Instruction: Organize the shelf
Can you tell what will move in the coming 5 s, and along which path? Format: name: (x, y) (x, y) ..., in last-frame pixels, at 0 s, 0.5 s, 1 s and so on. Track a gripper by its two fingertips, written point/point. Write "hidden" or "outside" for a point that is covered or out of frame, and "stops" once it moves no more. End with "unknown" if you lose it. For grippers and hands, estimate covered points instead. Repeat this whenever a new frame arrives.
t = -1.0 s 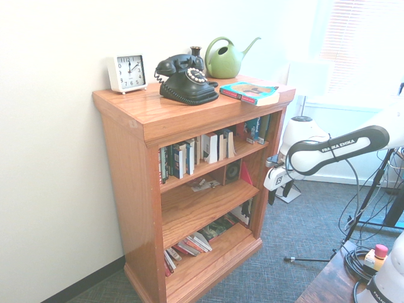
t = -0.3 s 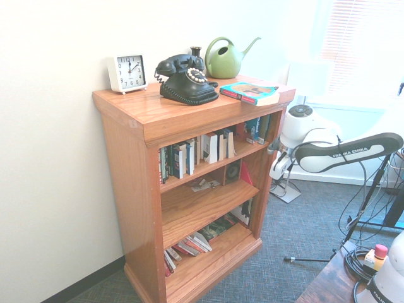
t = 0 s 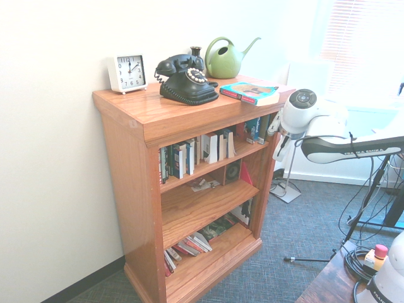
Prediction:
teal and red paperback book: (249, 93) (249, 93) (249, 93) (249, 93) (249, 93) (249, 93) (249, 92) (251, 91) (277, 86) (301, 99) (301, 121)
white robot gripper: (276, 158)/(280, 145) (276, 123)/(278, 104) (269, 121)/(272, 101) (265, 112)/(267, 93) (259, 107)/(262, 88) (256, 103)/(259, 87) (256, 99)/(257, 91) (258, 96)/(259, 90) (284, 90)/(287, 83) (308, 102)/(312, 97) (308, 124)/(312, 119)

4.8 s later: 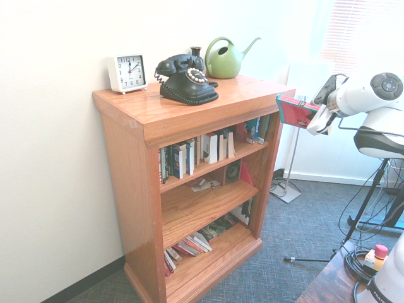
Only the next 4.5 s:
teal and red paperback book: (304, 114) (297, 132) (287, 146) (268, 145) (254, 145) (248, 146) (243, 145) (239, 143) stops
white robot gripper: (311, 117)/(316, 112) (303, 134)/(307, 129) (292, 148)/(296, 143) (272, 147)/(276, 143) (257, 146)/(262, 142) (251, 145)/(255, 142) (245, 144)/(250, 140) (240, 141)/(245, 138) (239, 140)/(245, 137) (237, 142)/(247, 136)

